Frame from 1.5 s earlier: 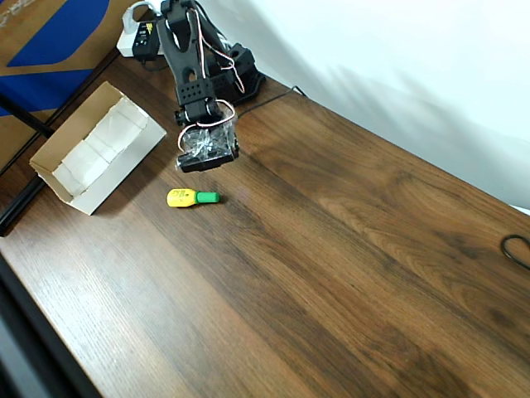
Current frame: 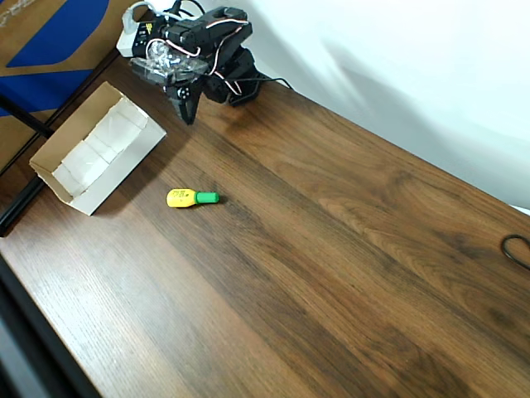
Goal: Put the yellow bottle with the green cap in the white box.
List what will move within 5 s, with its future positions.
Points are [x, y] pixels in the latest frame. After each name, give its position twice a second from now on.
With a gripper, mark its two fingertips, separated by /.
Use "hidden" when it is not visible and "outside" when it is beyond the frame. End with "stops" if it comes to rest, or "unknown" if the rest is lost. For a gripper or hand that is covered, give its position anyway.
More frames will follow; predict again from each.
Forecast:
yellow bottle with green cap: [190, 197] [190, 197] [190, 197] [190, 197] [190, 197] [190, 197] [190, 201] [185, 192] [169, 178] [140, 156] [108, 128]
gripper: [162, 133]/[162, 133] [145, 126]/[146, 127] [146, 151]/[150, 152] [162, 183]/[173, 184] [158, 200]/[177, 204] [160, 213]/[180, 216] [173, 231]/[194, 232] [178, 232]/[191, 232] [170, 227]/[175, 228] [107, 183]/[112, 185] [68, 153]/[71, 156]

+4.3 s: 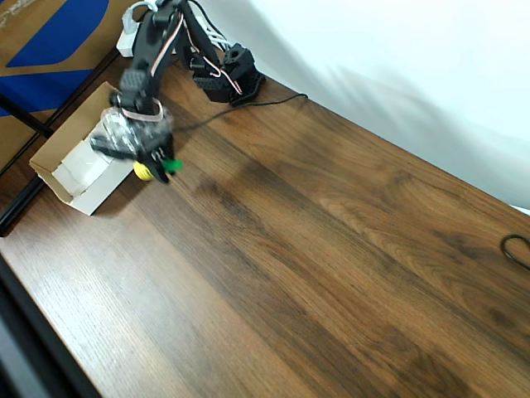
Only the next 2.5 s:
yellow bottle with green cap: [156, 168] [116, 137] [95, 114] [91, 131] [106, 159] [106, 161]
gripper: [138, 207]/[143, 208] [80, 164]/[84, 166] [50, 127]/[51, 131] [49, 148]/[49, 152] [47, 146]/[48, 158] [72, 132]/[72, 132]

